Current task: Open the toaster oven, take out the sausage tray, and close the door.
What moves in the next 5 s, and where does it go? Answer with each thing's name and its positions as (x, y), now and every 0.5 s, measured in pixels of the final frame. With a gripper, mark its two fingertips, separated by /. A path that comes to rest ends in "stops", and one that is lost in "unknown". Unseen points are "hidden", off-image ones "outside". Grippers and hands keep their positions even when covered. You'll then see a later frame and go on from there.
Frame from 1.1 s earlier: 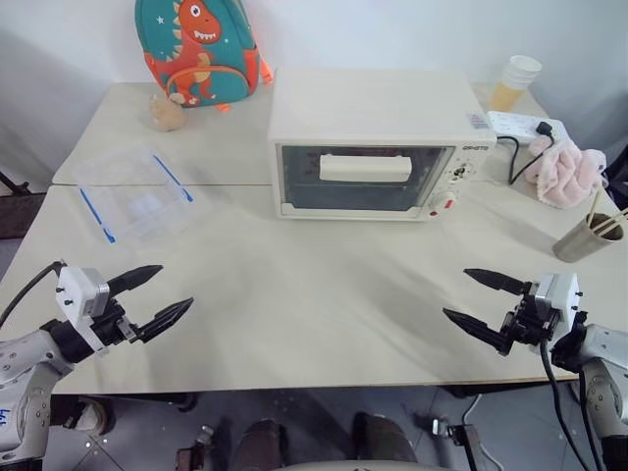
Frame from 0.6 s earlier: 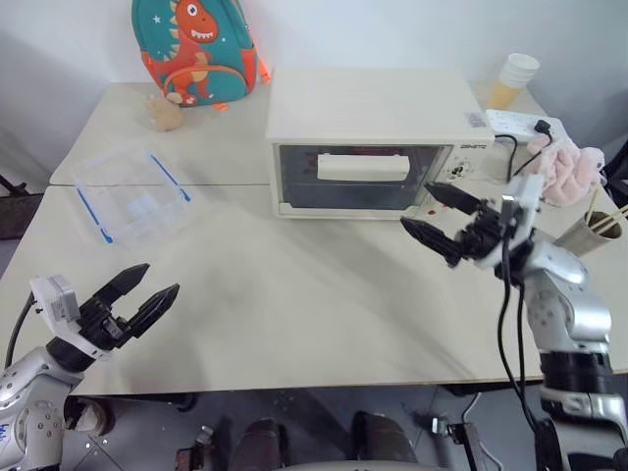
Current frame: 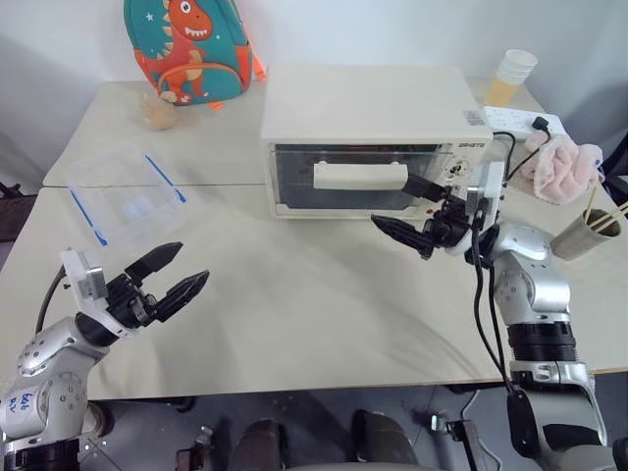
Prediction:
glass oven door with white handle: (355, 183) (359, 225) (363, 233) (352, 253) (345, 255) (341, 255) (338, 255) (334, 255) (334, 255) (336, 255) (342, 255)
metal baking tray: (348, 162) (350, 162) (357, 163) (350, 163) (345, 163) (340, 162) (335, 162) (330, 162) (331, 167) (337, 195) (349, 227)
red sausage: hidden (357, 170) (363, 170) (356, 170) (352, 169) (347, 168) (343, 168) (338, 169) (340, 176) (348, 207) (361, 240)
red sausage: (366, 148) (368, 148) (376, 149) (368, 148) (364, 148) (358, 147) (353, 147) (349, 148) (351, 154) (362, 189) (374, 225)
left gripper: (182, 243)/(209, 271) (225, 209)/(245, 233) (288, 202)/(293, 211) (300, 236)/(302, 241) (263, 239)/(276, 256) (214, 233)/(242, 264) (216, 230)/(245, 261) (218, 227)/(247, 258) (221, 225)/(250, 256) (225, 222)/(252, 254) (223, 233)/(240, 253)
right gripper: (391, 176)/(370, 217) (397, 243)/(381, 294) (411, 258)/(395, 306) (477, 249)/(446, 289) (397, 189)/(370, 230) (369, 162)/(353, 187) (351, 174)/(351, 179) (348, 175)/(347, 180) (348, 184)/(347, 188) (356, 217)/(357, 221) (370, 250)/(372, 256)

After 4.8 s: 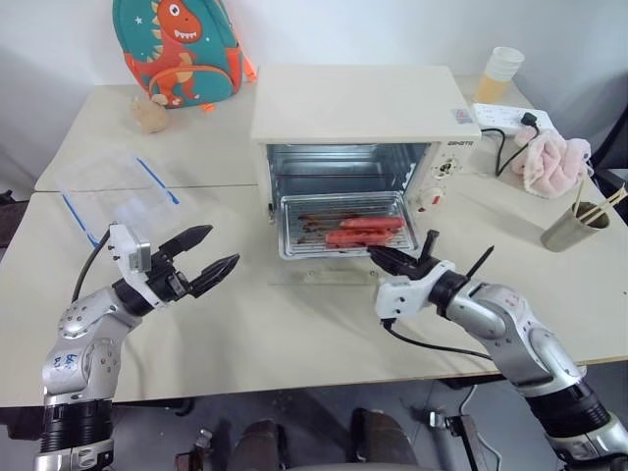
glass oven door with white handle: (341, 255) (342, 255) (342, 255) (346, 255) (343, 255) (346, 255) (344, 250) (352, 195) (360, 181) (369, 181) (363, 181)
metal baking tray: (347, 225) (351, 233) (337, 240) (330, 242) (268, 245) (132, 268) (124, 244) (150, 264) (266, 274) (347, 275) (356, 277)
red sausage: (359, 237) (364, 246) (353, 253) (345, 257) (289, 259) (165, 267) (151, 251) (173, 273) (280, 299) (358, 306) (370, 306)
red sausage: (372, 224) (378, 229) (366, 234) (363, 236) (306, 242) (177, 242) (164, 223) (193, 249) (308, 272) (386, 287) (394, 293)
left gripper: (213, 226)/(239, 255) (242, 246)/(242, 250) (283, 252)/(282, 259) (296, 252)/(294, 260) (234, 260)/(234, 266) (115, 297)/(119, 303) (112, 276)/(117, 281) (130, 288)/(133, 294) (230, 286)/(231, 292) (308, 278)/(307, 284) (321, 275)/(320, 281)
right gripper: (368, 247)/(370, 254) (375, 255)/(377, 261) (364, 261)/(367, 267) (362, 256)/(358, 281) (398, 263)/(381, 321) (451, 277)/(447, 284) (415, 270)/(415, 275) (440, 216)/(438, 221) (452, 253)/(445, 269) (462, 289)/(449, 327) (467, 295)/(452, 345)

